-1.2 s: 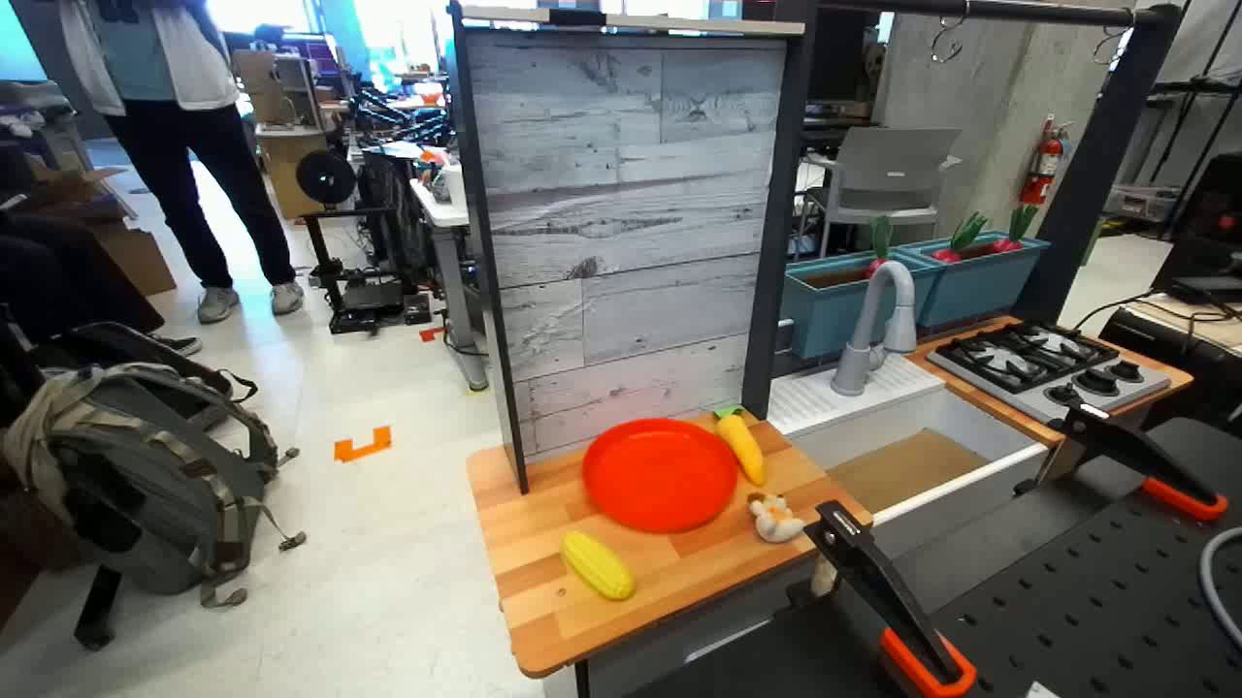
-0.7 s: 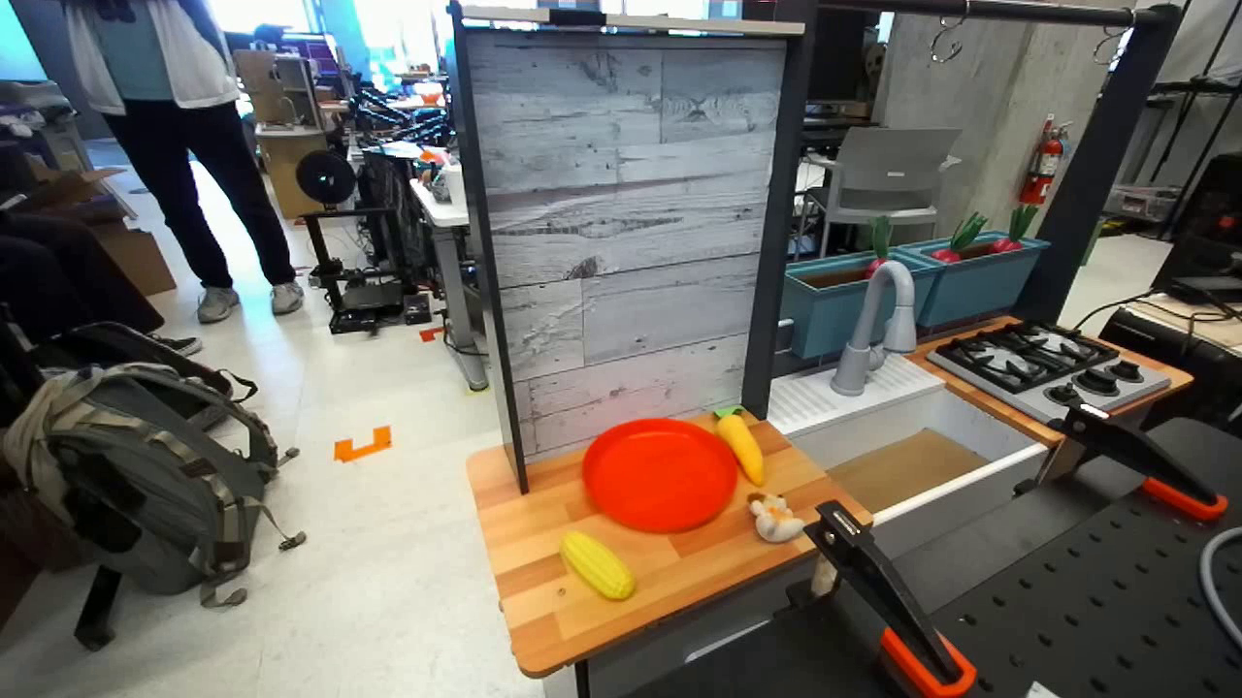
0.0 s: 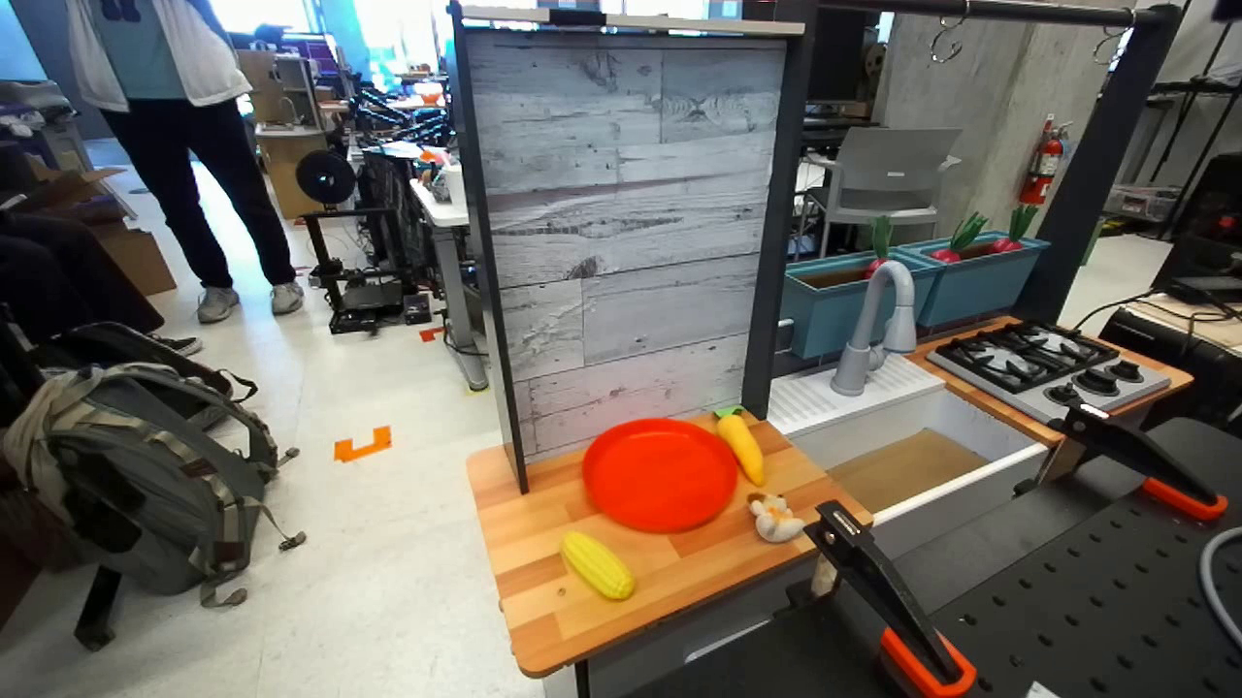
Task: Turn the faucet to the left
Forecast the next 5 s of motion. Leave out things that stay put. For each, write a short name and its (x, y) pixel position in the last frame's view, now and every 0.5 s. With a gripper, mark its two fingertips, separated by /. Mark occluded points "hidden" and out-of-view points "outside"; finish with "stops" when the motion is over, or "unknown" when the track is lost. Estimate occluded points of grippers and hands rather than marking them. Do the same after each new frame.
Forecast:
gripper: outside (1184, 105)/(1068, 92) (1064, 178)/(960, 167) (1008, 231)/(919, 220) (985, 271)/(905, 263) (958, 298)/(891, 293) (924, 308)/(900, 306) (912, 309)/(894, 307) (861, 307)/(844, 302) (816, 309)/(800, 303) (826, 310)/(795, 299)

